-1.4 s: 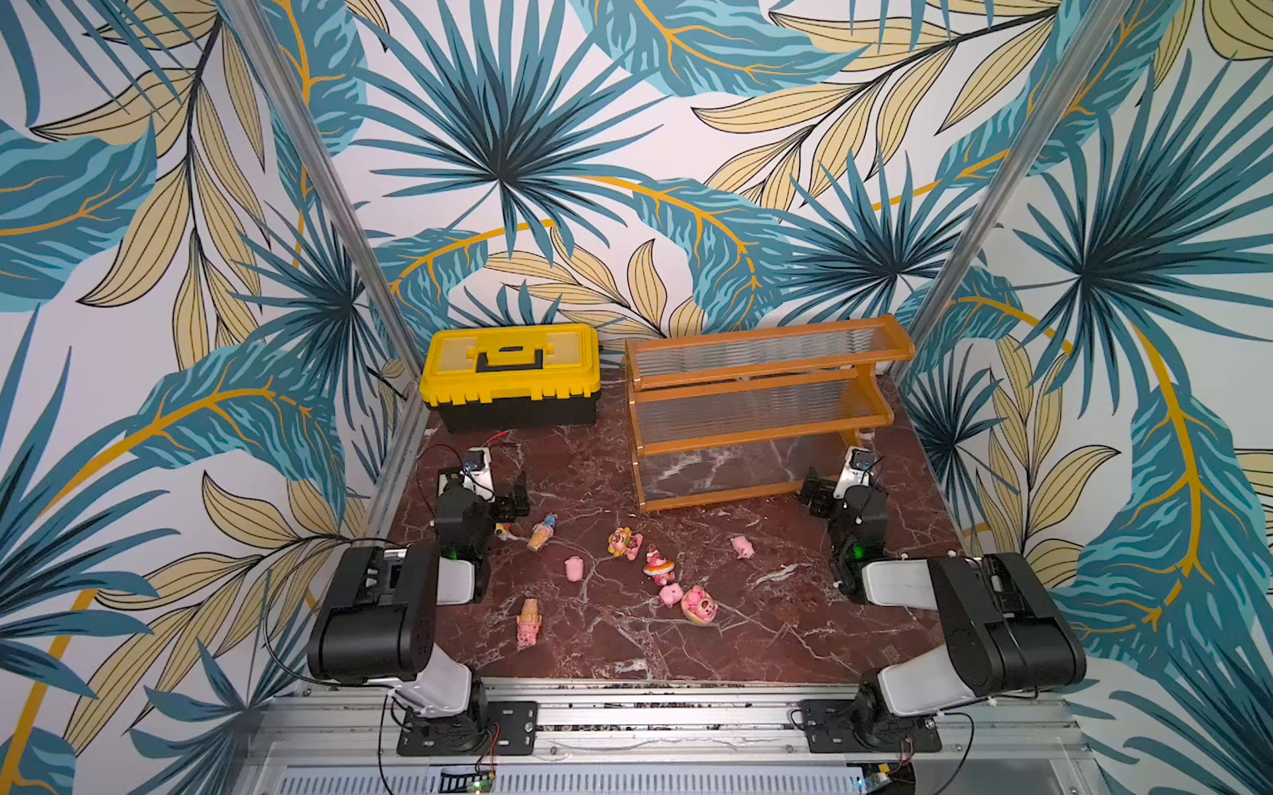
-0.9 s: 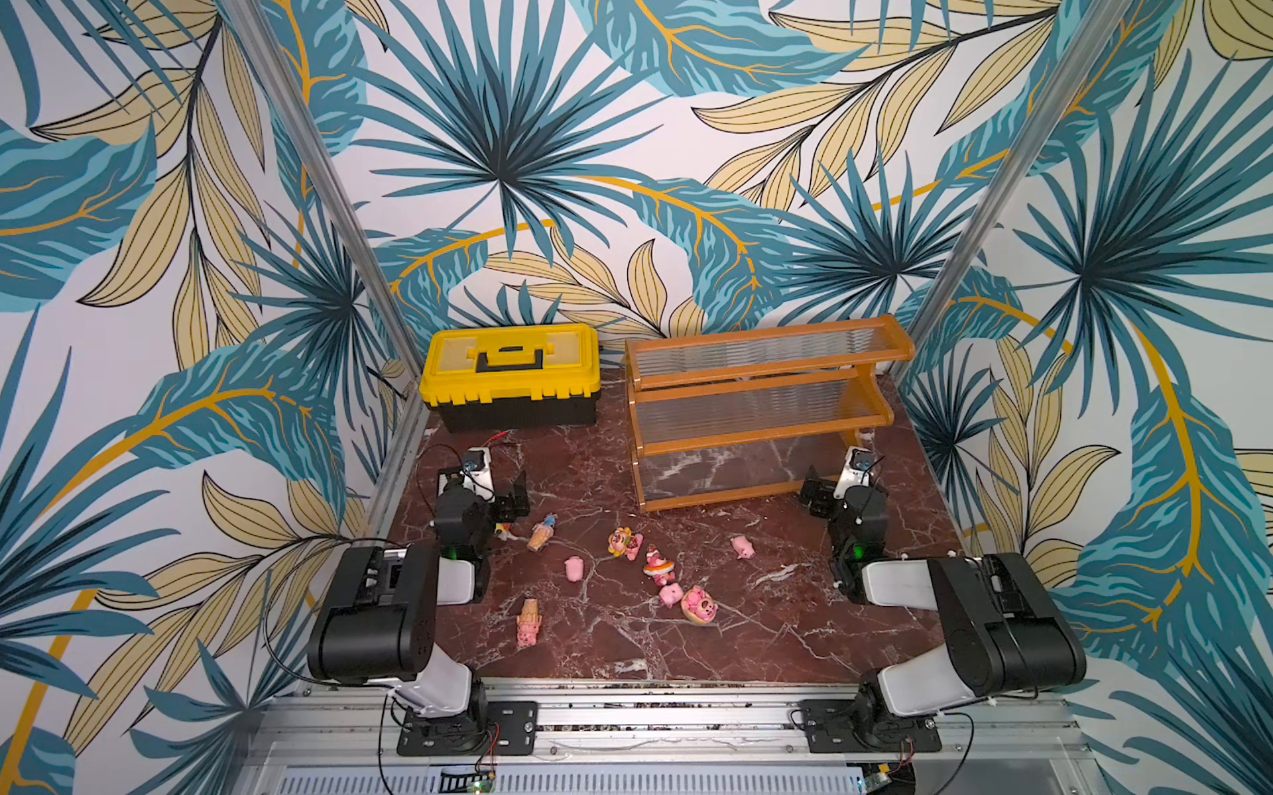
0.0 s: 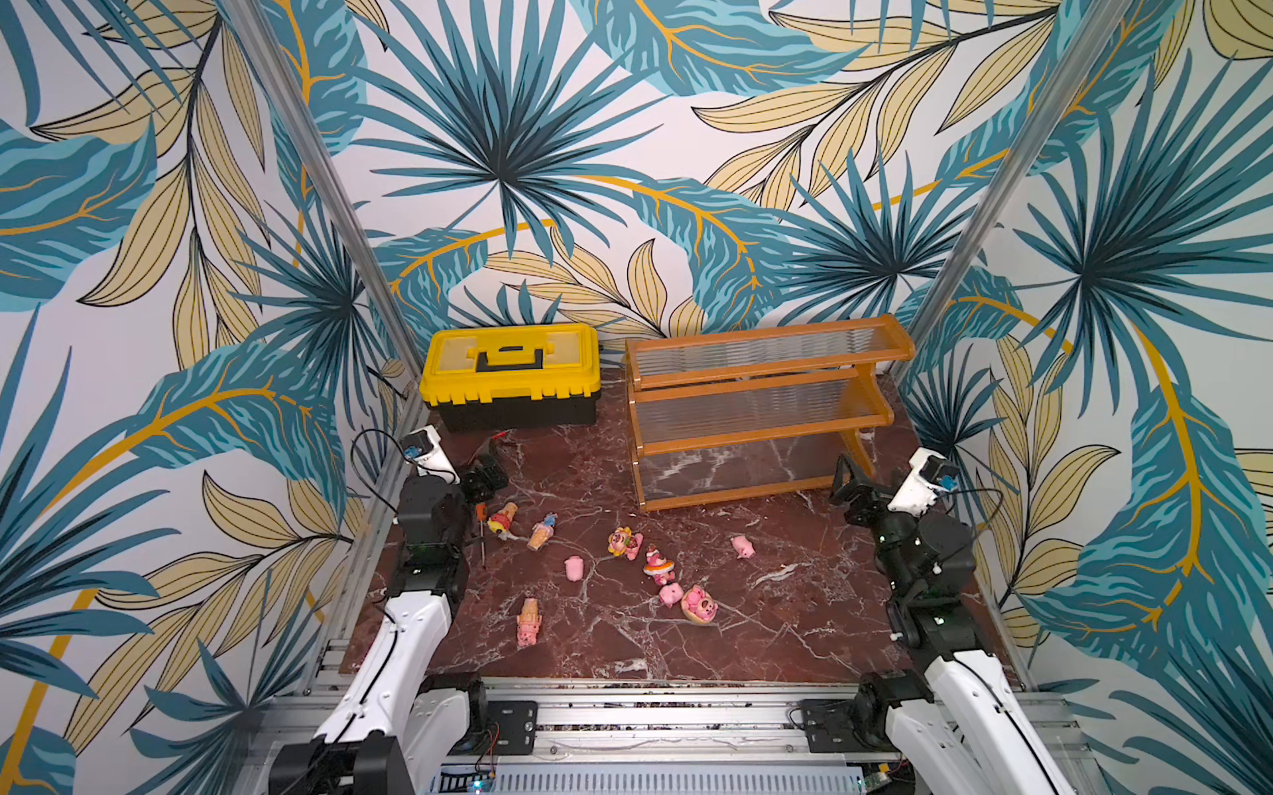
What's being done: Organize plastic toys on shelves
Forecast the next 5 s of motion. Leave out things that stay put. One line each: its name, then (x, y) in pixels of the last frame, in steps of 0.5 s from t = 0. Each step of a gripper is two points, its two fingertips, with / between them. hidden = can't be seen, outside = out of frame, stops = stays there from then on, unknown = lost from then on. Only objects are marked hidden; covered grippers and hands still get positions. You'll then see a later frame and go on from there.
pink bear toy on yellow cake base: (698, 606) (698, 606) (698, 606) (698, 606) (703, 594) (710, 576) (704, 558) (692, 548) (689, 545) (688, 545) (666, 484)
robot's left gripper: (441, 460)/(490, 443) (575, 511)/(604, 491) (600, 532)/(627, 511) (599, 527)/(625, 505) (600, 525)/(625, 502) (617, 524)/(642, 511) (661, 516)/(675, 515) (684, 540)/(694, 540) (695, 543)/(700, 542) (696, 544)/(699, 543) (657, 467)/(665, 474)
robot's right gripper: (842, 455)/(891, 467) (706, 567)/(745, 551) (688, 618)/(722, 592) (689, 620)/(712, 600) (685, 612)/(705, 595) (701, 591)/(720, 571) (692, 567)/(707, 538) (686, 565)/(699, 536) (686, 560)/(699, 531) (685, 561)/(700, 527) (693, 540)/(733, 505)

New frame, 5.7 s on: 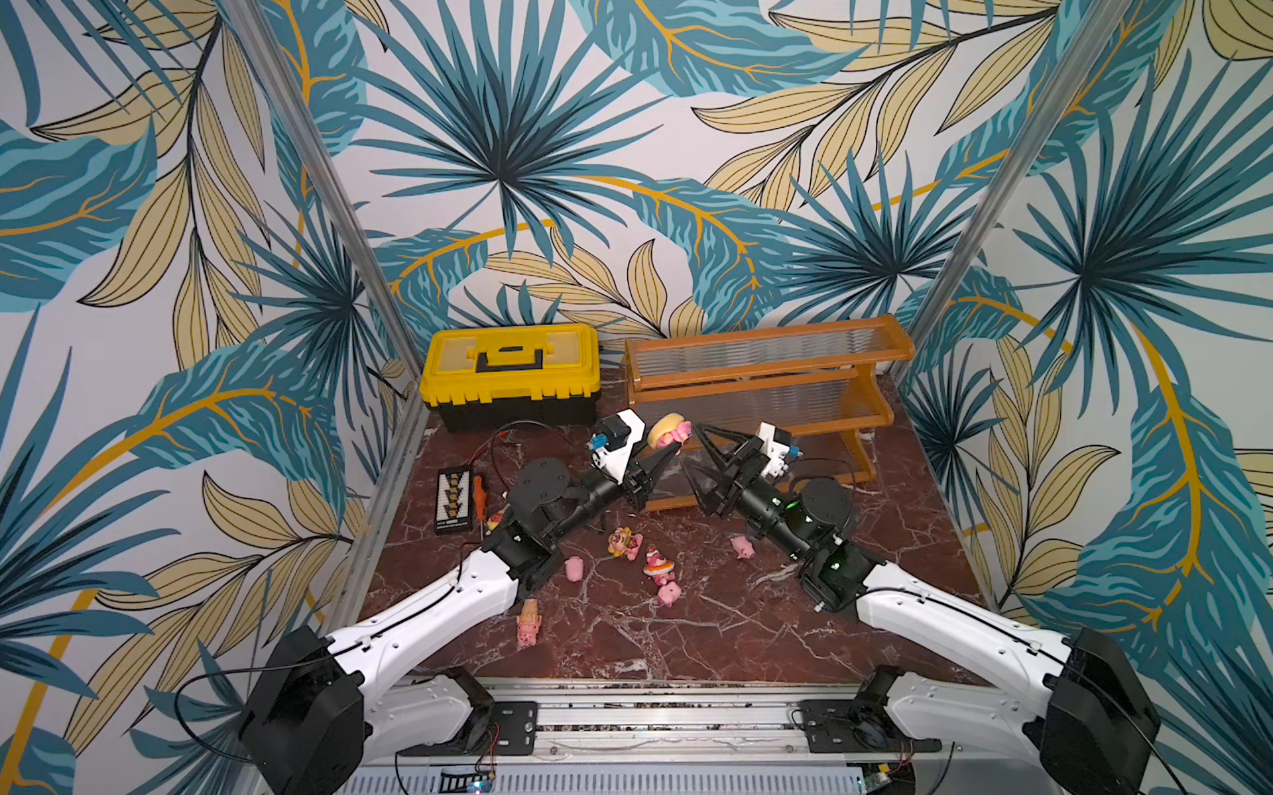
pink bear toy on yellow cake base: (670, 431) (675, 428) (676, 429) (694, 426) (756, 390) hidden hidden hidden hidden hidden hidden
robot's left gripper: (664, 428)/(678, 443) (670, 425)/(686, 438) (672, 421)/(689, 434) (661, 416)/(705, 453) (581, 458)/(628, 472) (576, 471)/(622, 482) stops
robot's right gripper: (697, 427)/(685, 458) (686, 411)/(679, 440) (675, 413)/(673, 435) (677, 418)/(678, 436) (758, 364)/(778, 377) (828, 349)/(859, 354) (837, 344)/(867, 347) (831, 339)/(861, 342) (826, 339)/(857, 342) (823, 341)/(857, 340) (816, 331)/(870, 331)

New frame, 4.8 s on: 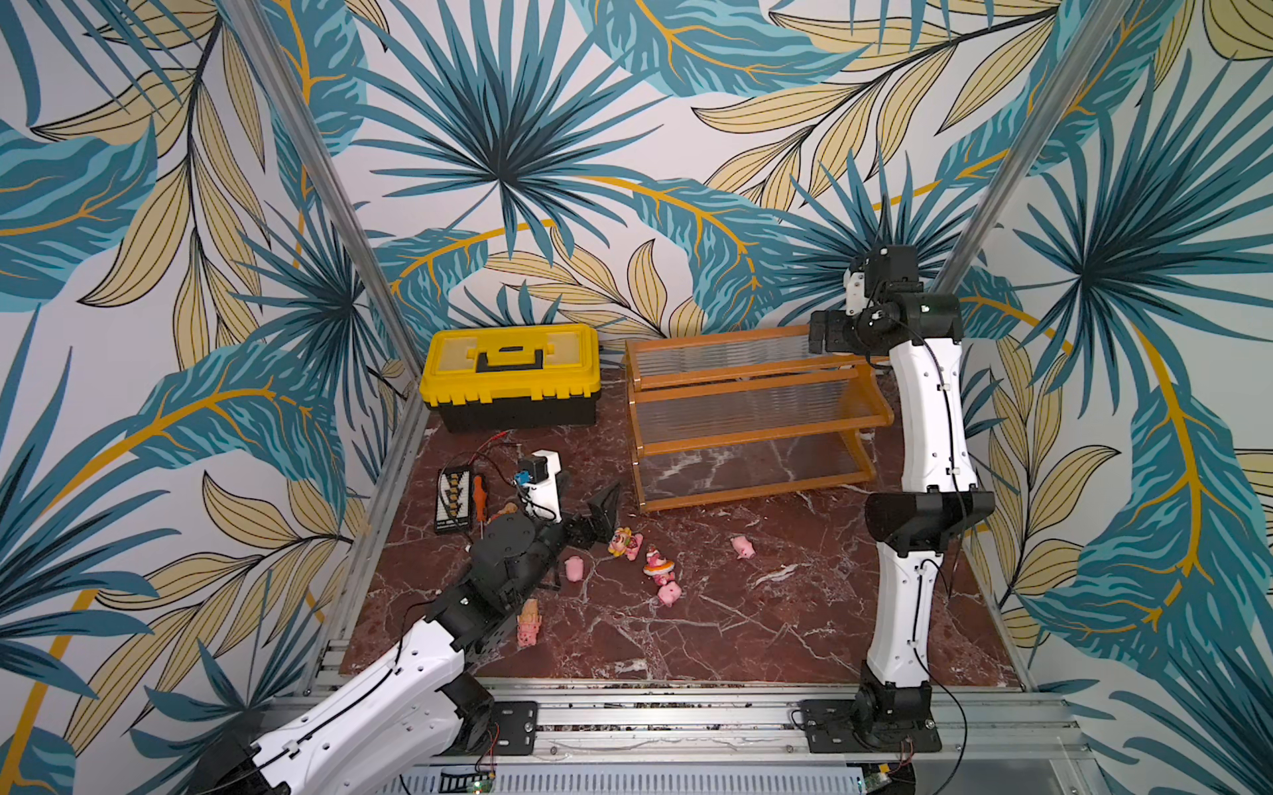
pink bear toy with orange hat: (658, 568) (658, 568) (658, 568) (658, 568) (658, 568) hidden hidden hidden hidden (672, 541) (669, 537)
robot's left gripper: (569, 475)/(616, 483) (568, 474)/(616, 483) (561, 474)/(609, 482) (566, 513)/(609, 512) (548, 556)/(590, 543) (547, 545)/(586, 526) (561, 540)/(597, 519) (563, 536)/(598, 515) (564, 532)/(598, 512) (592, 507)/(617, 497) (634, 507)/(648, 506)
robot's right gripper: (812, 338)/(864, 337) (806, 337)/(860, 335) (772, 378)/(826, 371) (686, 546)/(722, 528) (647, 557)/(683, 540) (640, 553)/(672, 540) (643, 572)/(674, 559) (640, 569)/(669, 555) (648, 574)/(671, 561) (656, 552)/(674, 528) (652, 548)/(664, 516)

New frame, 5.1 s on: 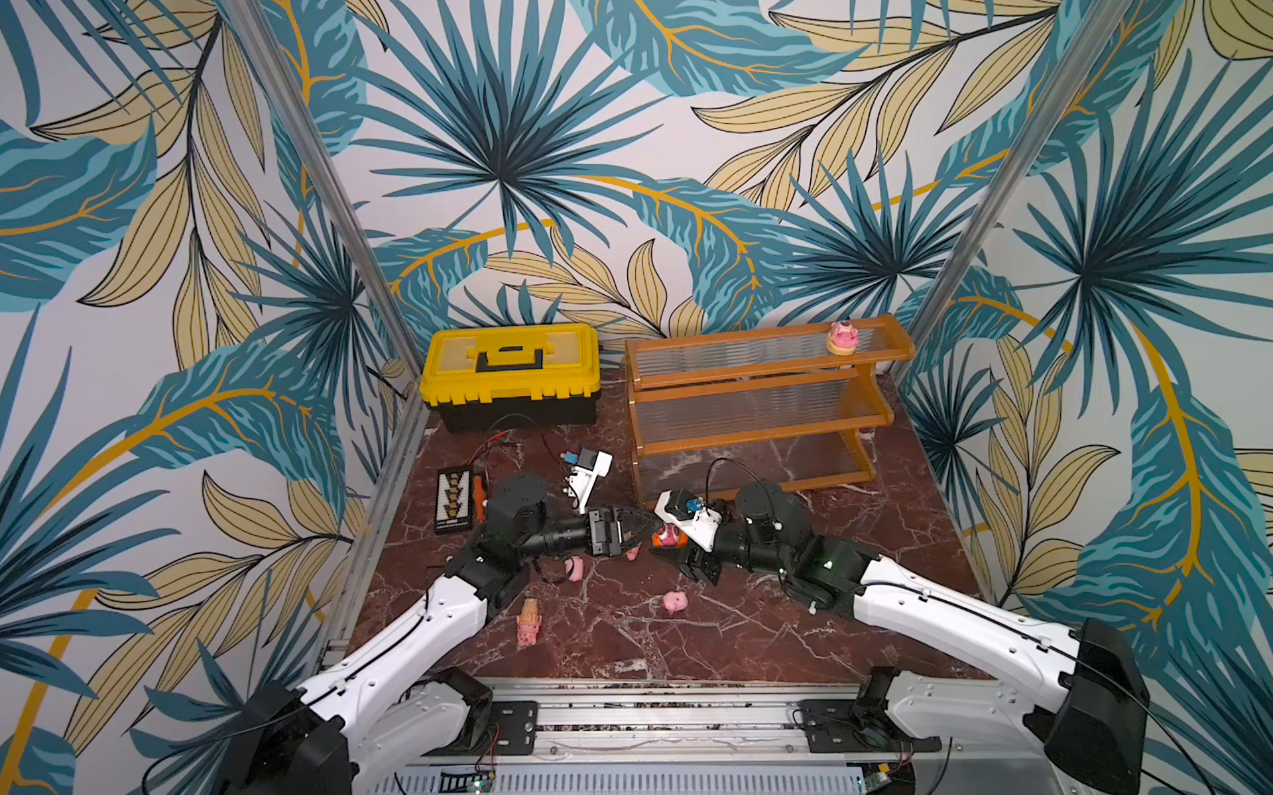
pink bear toy with orange hat: (668, 537) (672, 532) (665, 531) (662, 531) (660, 529) (649, 522) (658, 516) (658, 513) stops
robot's left gripper: (641, 518)/(659, 520) (650, 525)/(665, 526) (656, 521)/(665, 519) (657, 519)/(665, 518) (656, 521)/(661, 521) (637, 506)/(640, 509) (646, 495)/(647, 501) stops
robot's right gripper: (651, 549)/(662, 517) (650, 540)/(663, 508) (651, 542)/(663, 511) (649, 542)/(662, 511) (649, 544)/(663, 510) (670, 565)/(693, 508) (666, 553)/(683, 508) (661, 544)/(677, 508) (660, 531)/(675, 502) stops

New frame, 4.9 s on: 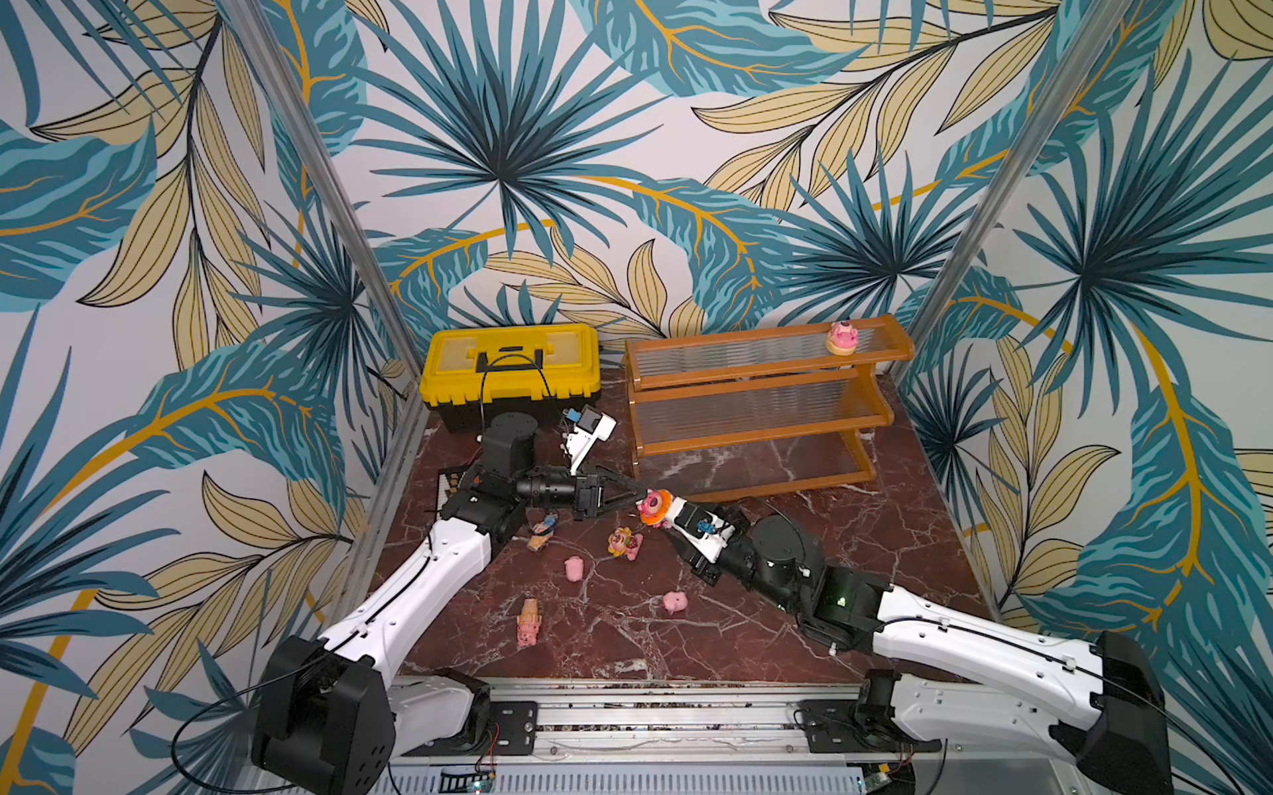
pink bear toy with orange hat: (656, 507) (666, 501) (716, 434) (766, 367) (784, 343) stops
robot's left gripper: (644, 489)/(646, 493) (636, 480)/(646, 491) (584, 450)/(609, 460) (577, 468)/(602, 477) (574, 471)/(600, 479) (573, 472)/(599, 480) (573, 472)/(599, 480) (567, 470)/(591, 470) (568, 539)/(593, 524) (558, 556)/(588, 534) (529, 540)/(564, 514)
robot's right gripper: (661, 526)/(675, 503) (669, 519)/(685, 497) (749, 422)/(772, 409) (786, 364)/(809, 357) (774, 358)/(796, 352) (775, 358)/(800, 352) (767, 359)/(809, 348) (791, 396)/(830, 390) (704, 553)/(729, 547) (648, 564)/(675, 547) (623, 562)/(647, 525)

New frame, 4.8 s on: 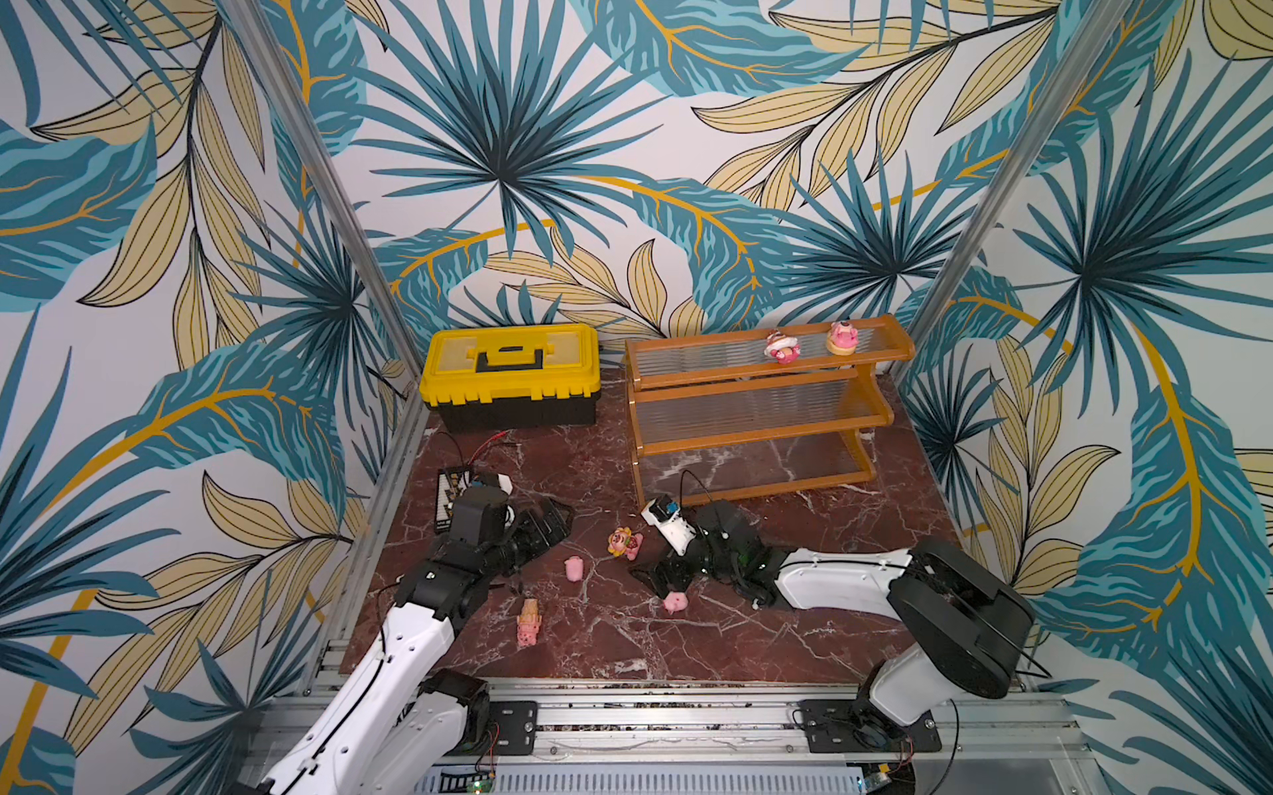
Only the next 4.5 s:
pink bear toy with sunflower petals: (625, 543) (625, 543) (625, 543) (627, 543) (661, 518) (685, 511) (686, 513) (681, 512) (676, 508) (670, 504)
robot's left gripper: (535, 539)/(572, 511) (526, 550)/(562, 524) (525, 547)/(561, 523) (524, 549)/(559, 524) (568, 511)/(584, 496) (648, 490)/(659, 487) (680, 507)/(694, 508) (691, 513)/(697, 514) (673, 494)/(678, 489) (670, 500)/(675, 493)
robot's right gripper: (631, 570)/(656, 533) (621, 560)/(644, 525) (619, 558)/(634, 529) (622, 556)/(629, 538) (653, 533)/(663, 510) (684, 528)/(697, 505) (683, 531)/(695, 507) (680, 533)/(692, 509) (689, 539)/(723, 487) (680, 519)/(694, 493)

